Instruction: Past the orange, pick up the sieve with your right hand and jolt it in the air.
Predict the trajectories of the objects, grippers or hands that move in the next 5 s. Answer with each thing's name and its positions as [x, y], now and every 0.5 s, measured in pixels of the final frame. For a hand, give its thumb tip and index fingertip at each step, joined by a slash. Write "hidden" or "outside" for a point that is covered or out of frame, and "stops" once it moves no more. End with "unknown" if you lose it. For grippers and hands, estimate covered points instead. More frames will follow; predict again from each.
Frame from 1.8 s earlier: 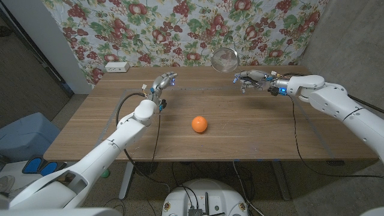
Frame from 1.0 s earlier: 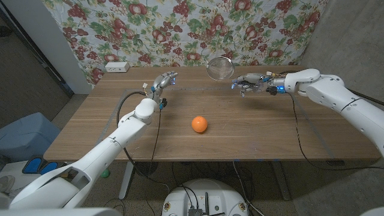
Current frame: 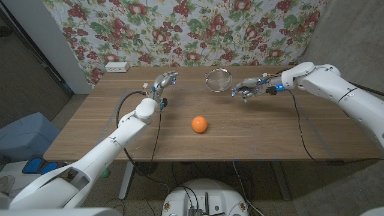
metal sieve with black handle: [226, 83] [226, 80] [227, 71] [229, 67] [227, 73] [226, 80] [226, 83] [226, 81] [227, 76] stops
right hand: [234, 89]/[233, 96] [234, 86]/[233, 94] [233, 79]/[233, 86] [235, 76]/[234, 83] [233, 82]/[233, 89] [233, 87]/[232, 94] [234, 89]/[233, 97] [234, 88]/[233, 96] [234, 84]/[233, 92] stops

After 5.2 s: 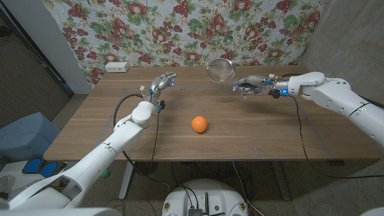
metal sieve with black handle: [227, 74] [228, 81] [228, 82] [228, 78] [230, 71] [231, 69] [228, 75] [228, 81] [228, 82] [227, 75] [230, 68]

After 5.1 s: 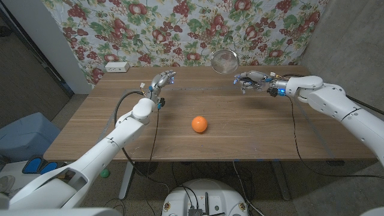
metal sieve with black handle: [231, 67] [230, 70] [229, 73] [227, 79] [226, 84] [227, 88] [228, 91] [229, 93] [230, 95] stops
right hand: [235, 76]/[234, 83] [235, 79]/[234, 86] [234, 82]/[234, 89] [234, 87]/[233, 93] [234, 91]/[232, 97] [234, 93]/[233, 100] [235, 96]/[234, 103] [236, 98]/[234, 106] [236, 100]/[234, 107] [234, 94]/[233, 108] [238, 87]/[237, 108]

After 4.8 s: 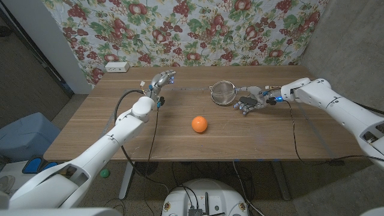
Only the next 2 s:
right hand: [236, 89]/[235, 108] [241, 83]/[240, 107] [243, 79]/[239, 98] [248, 73]/[243, 88] [253, 68]/[246, 78]

